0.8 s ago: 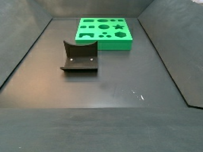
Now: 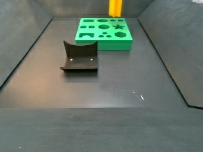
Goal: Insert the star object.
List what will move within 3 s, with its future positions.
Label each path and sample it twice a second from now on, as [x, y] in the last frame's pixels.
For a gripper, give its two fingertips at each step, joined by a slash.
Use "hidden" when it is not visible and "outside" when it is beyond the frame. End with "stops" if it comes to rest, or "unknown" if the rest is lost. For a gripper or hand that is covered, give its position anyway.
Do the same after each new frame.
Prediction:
yellow star peg: [116, 3] [119, 7] [121, 12] [120, 13] [119, 14] [118, 16] [117, 18]
robot gripper: outside outside [114, 1]/[129, 1] [113, 2]/[128, 3] [111, 5]/[125, 5] [111, 8]/[125, 9] [110, 12]/[124, 13]

